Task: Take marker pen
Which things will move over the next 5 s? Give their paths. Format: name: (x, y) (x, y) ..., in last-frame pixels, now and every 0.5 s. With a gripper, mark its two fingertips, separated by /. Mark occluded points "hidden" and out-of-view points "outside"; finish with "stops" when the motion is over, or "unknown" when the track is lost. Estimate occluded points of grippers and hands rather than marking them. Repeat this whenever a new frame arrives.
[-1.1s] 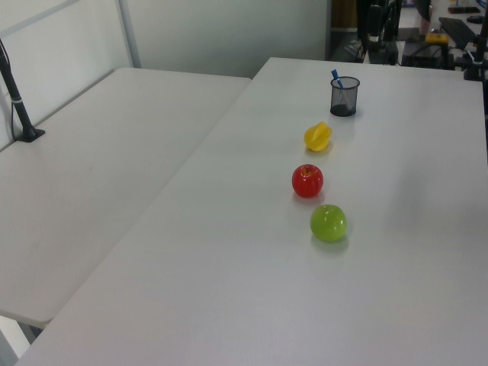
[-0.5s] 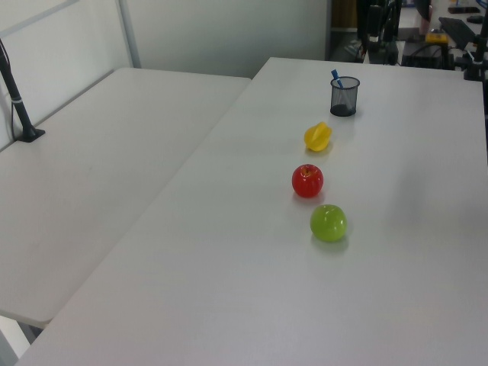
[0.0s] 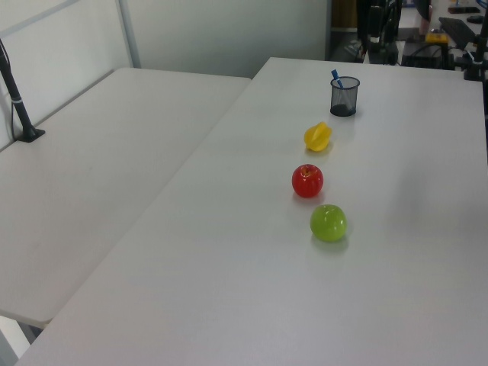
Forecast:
gripper: (387, 42)/(374, 52) (387, 44)/(374, 54) (385, 50)/(373, 61) (383, 56)/(371, 68) (372, 52)/(358, 63) (362, 35)/(345, 45) (352, 39)/(334, 49) (352, 52)/(335, 60) (344, 65)/(330, 72) (333, 70)/(325, 74) (330, 70)/(327, 72)

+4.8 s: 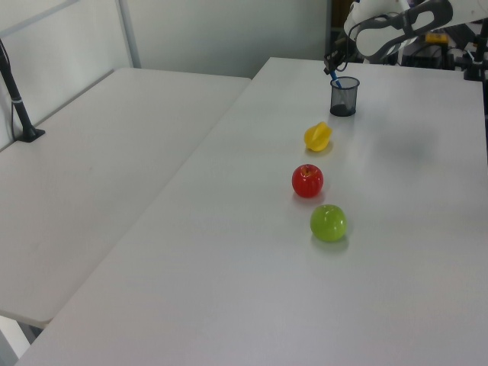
blue and white marker pen: (342, 91) (340, 87) (336, 69) (337, 55) (345, 62) (355, 98) (358, 125) (354, 150) (352, 160) stops
gripper: (330, 71)/(327, 72) (330, 68)/(327, 70) (324, 43)/(321, 44) (321, 28)/(317, 29) (329, 38)/(326, 40) (329, 82)/(326, 84) (330, 115)/(328, 118) (331, 133)/(329, 136) (331, 141)/(329, 146) (331, 136)/(326, 146) (335, 105)/(324, 122)

